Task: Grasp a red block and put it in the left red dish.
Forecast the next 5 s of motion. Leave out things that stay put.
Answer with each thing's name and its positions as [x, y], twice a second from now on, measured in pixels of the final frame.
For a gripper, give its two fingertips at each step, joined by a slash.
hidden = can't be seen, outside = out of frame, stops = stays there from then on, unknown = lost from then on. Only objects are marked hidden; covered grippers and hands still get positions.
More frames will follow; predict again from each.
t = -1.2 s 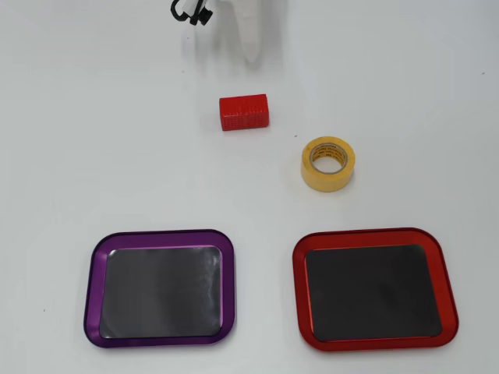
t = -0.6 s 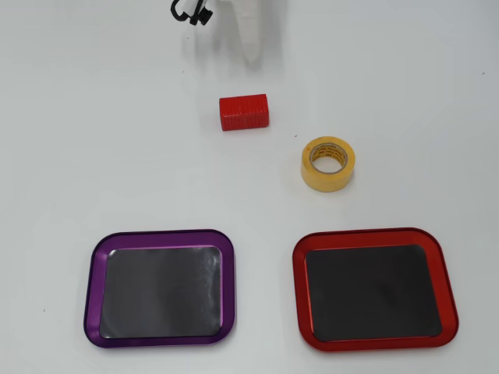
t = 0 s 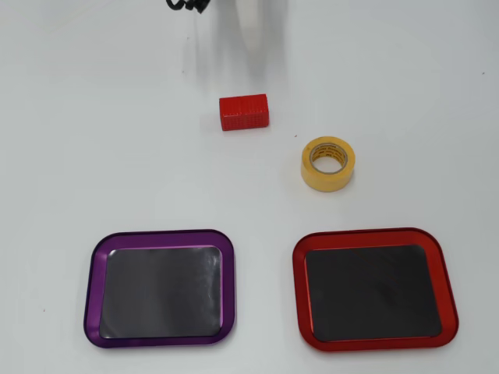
red block: [244, 112] [244, 112] [244, 112] [244, 112] [243, 109] [267, 76] [330, 43] [386, 105] [415, 209] [403, 244] [399, 266]
gripper: [246, 43]/[246, 43] [249, 54]/[250, 66] [251, 88]/[256, 122] [242, 108]/[246, 146] [235, 111]/[238, 131] [239, 100]/[241, 106] [338, 17]/[343, 13] [382, 123]/[389, 121] [424, 224]/[432, 225] [412, 257]/[419, 259] [390, 242]/[408, 252]

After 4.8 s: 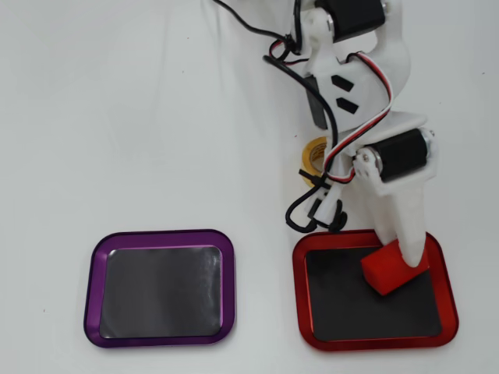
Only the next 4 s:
gripper: [398, 254]/[410, 259] [385, 196]/[407, 208] [342, 50]/[366, 60] outside [242, 24]/[243, 22] [246, 60]/[245, 70] [245, 57]/[245, 58] stops

